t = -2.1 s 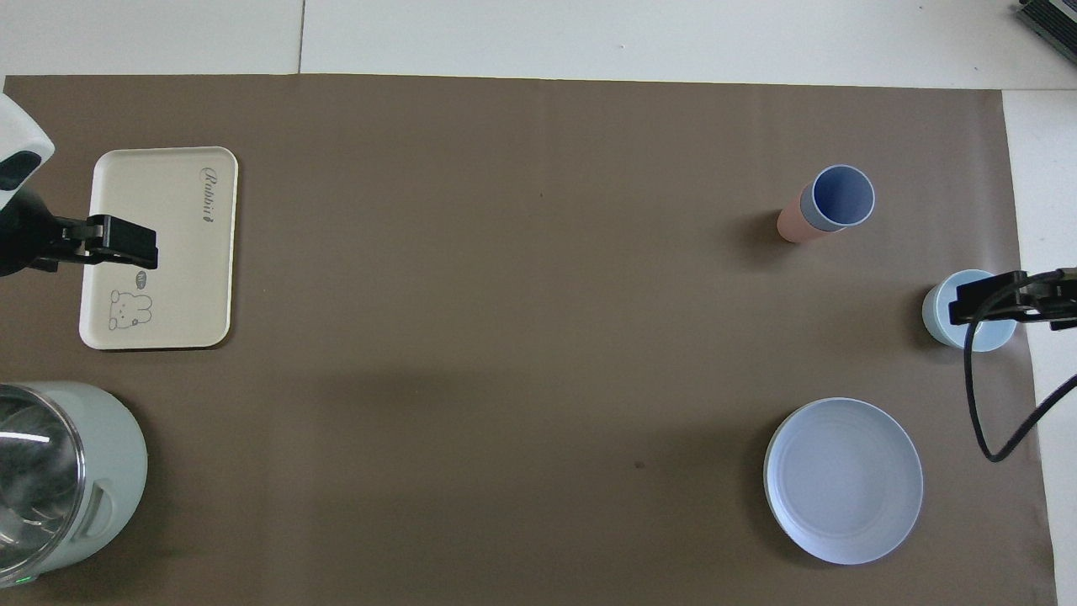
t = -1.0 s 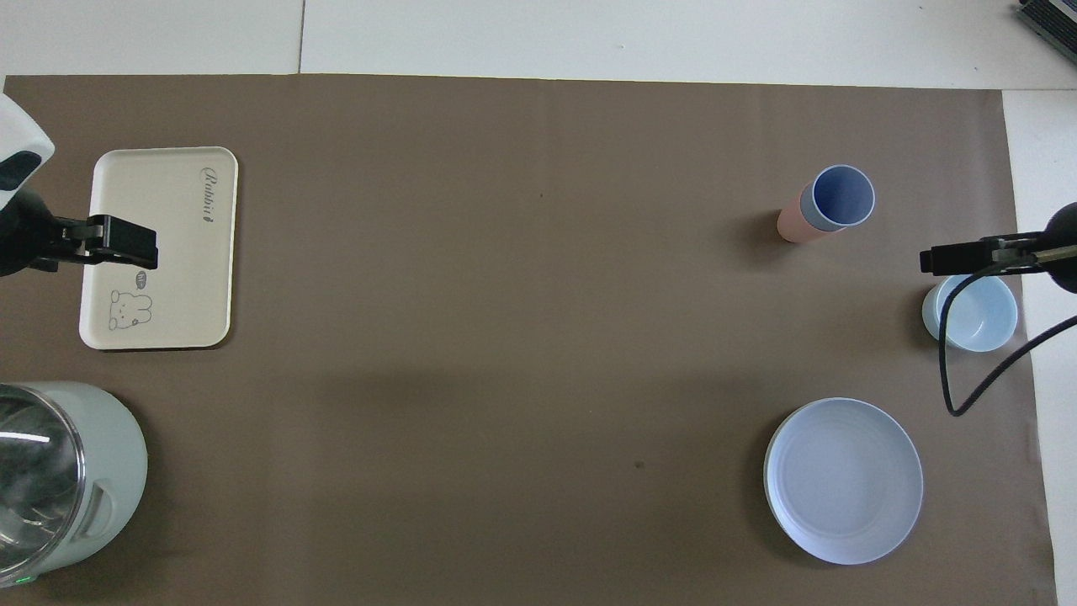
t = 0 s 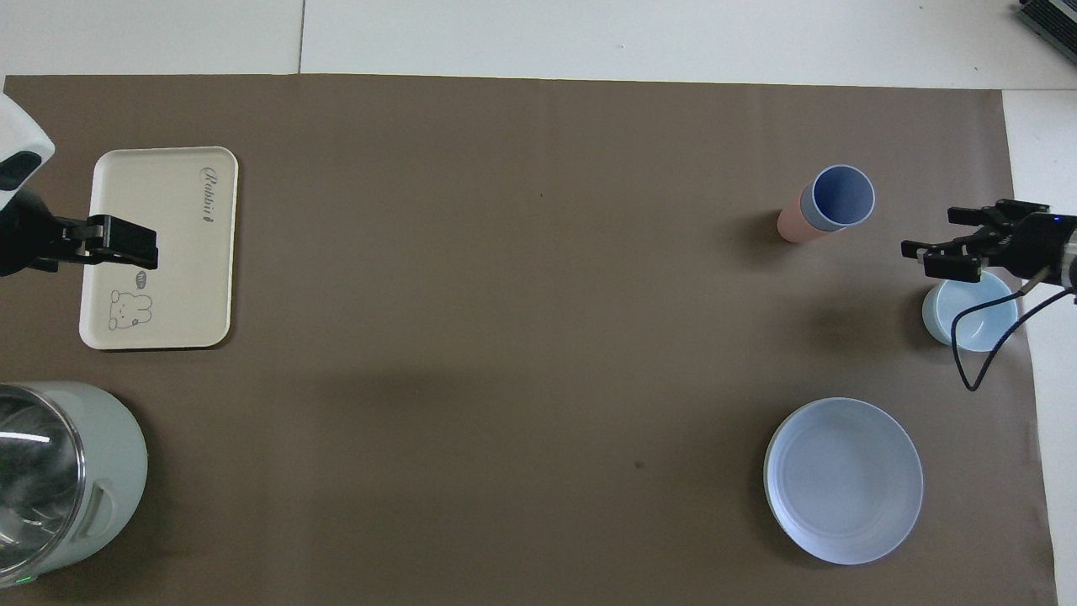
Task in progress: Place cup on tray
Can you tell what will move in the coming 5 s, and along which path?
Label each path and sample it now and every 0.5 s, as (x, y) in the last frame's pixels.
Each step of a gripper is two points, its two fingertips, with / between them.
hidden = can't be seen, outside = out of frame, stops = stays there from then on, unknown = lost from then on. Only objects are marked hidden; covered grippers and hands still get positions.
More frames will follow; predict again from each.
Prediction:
blue ribbed cup: (831, 200) (831, 200) (830, 198) (826, 194) (822, 196) (811, 198) (821, 184) (838, 148) (827, 135) (743, 165) (638, 207)
pink cup: (814, 212) (814, 212) (813, 211) (808, 209) (804, 210) (797, 210) (801, 201) (819, 176) (818, 165) (746, 193) (651, 231)
robot's right gripper: (947, 213)/(903, 245) (883, 212)/(848, 246) (843, 196)/(806, 231) (836, 196)/(800, 230) (823, 193)/(786, 227) (807, 190)/(769, 222) (812, 186)/(777, 214) (827, 153)/(786, 179) (850, 144)/(800, 174) (779, 166)/(723, 201) (694, 215)/(640, 255)

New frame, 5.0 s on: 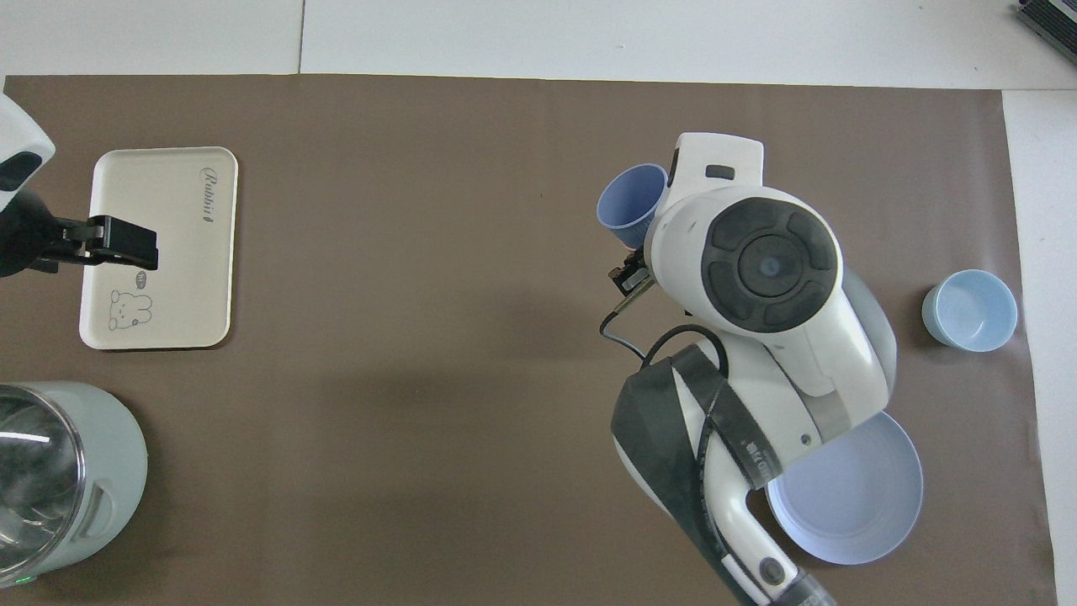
blue ribbed cup: (634, 209) (596, 254) (596, 254) (597, 254) (598, 254) (602, 248) (600, 229) (466, 154) (284, 117) (184, 130) (149, 155)
pink cup: (648, 232) (615, 273) (616, 274) (617, 273) (618, 273) (619, 271) (623, 267) (639, 239) (697, 187) (749, 172) (774, 192)
robot's left gripper: (142, 257)/(46, 261) (151, 265)/(54, 266) (283, 247)/(218, 271) (500, 180)/(463, 224) (595, 238)/(557, 272) (596, 265)/(581, 277) (574, 251)/(570, 254) (426, 146)/(422, 150) (228, 116)/(224, 119) (93, 140)/(89, 142) (76, 172)/(71, 174)
robot's right gripper: (692, 216)/(638, 257) (660, 252)/(612, 301) (662, 252)/(614, 300) (663, 249)/(614, 297) (663, 249)/(614, 297) (664, 248)/(616, 296) (665, 244)/(616, 292) (669, 233)/(618, 280) (719, 164)/(664, 202) (778, 143)/(734, 173) (786, 182)/(749, 212)

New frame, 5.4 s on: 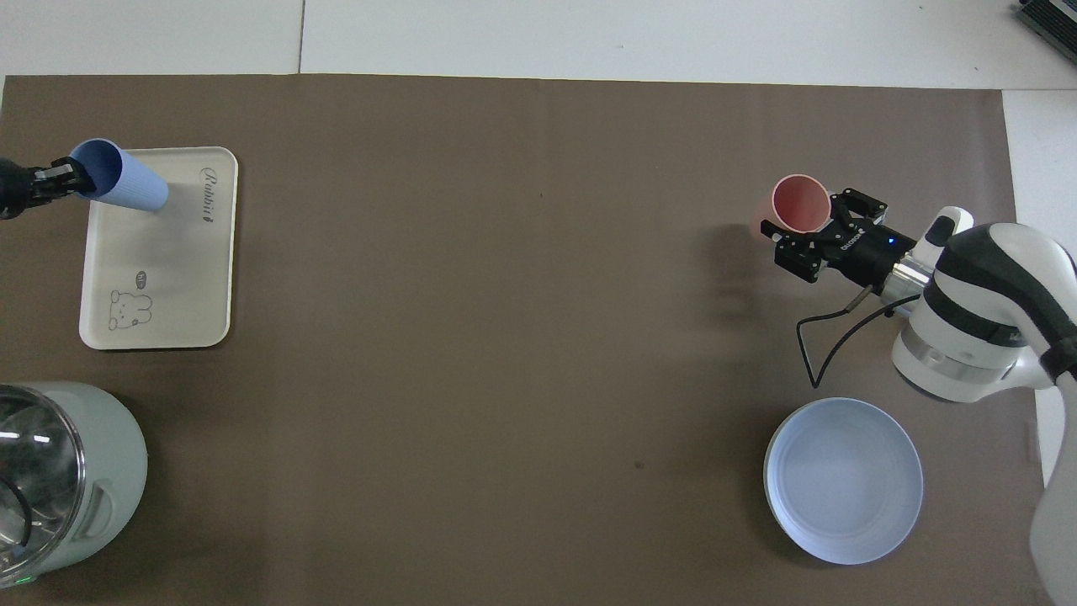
robot's left gripper: (79, 181)/(75, 182) (73, 182)/(69, 184) (89, 171)/(58, 183) (124, 147)/(53, 155) (161, 177)/(80, 185) (162, 225)/(68, 235) (145, 252)/(47, 254) (145, 252)/(48, 254) (135, 225)/(35, 226) (144, 226)/(44, 226) (148, 236)/(49, 237)
robot's right gripper: (799, 193)/(761, 223) (797, 207)/(761, 239) (799, 211)/(762, 245) (805, 209)/(763, 246) (818, 194)/(770, 227) (799, 188)/(742, 215) (813, 167)/(755, 202) (828, 154)/(773, 196) (913, 183)/(842, 210) (994, 272)/(910, 263) (1027, 306)/(939, 292)

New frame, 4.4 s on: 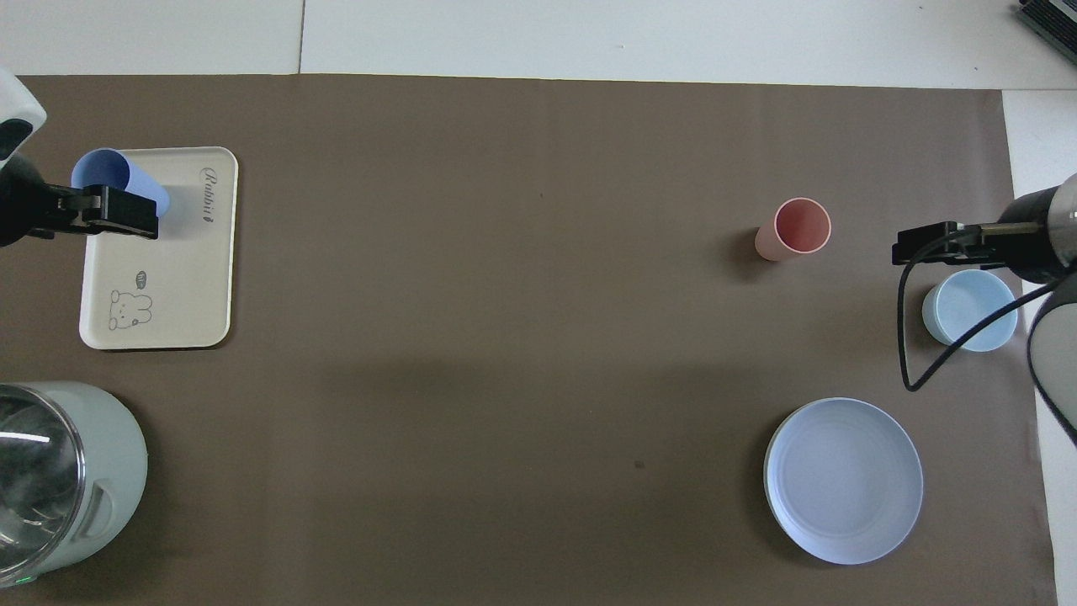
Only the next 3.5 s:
robot's right gripper: (982, 256)/(899, 252) (1024, 303)/(937, 289) (1030, 303)/(939, 292) (1029, 304)/(938, 293) (1033, 305)/(943, 293) (1031, 304)/(940, 293) (1034, 305)/(944, 293) (1051, 304)/(957, 294)

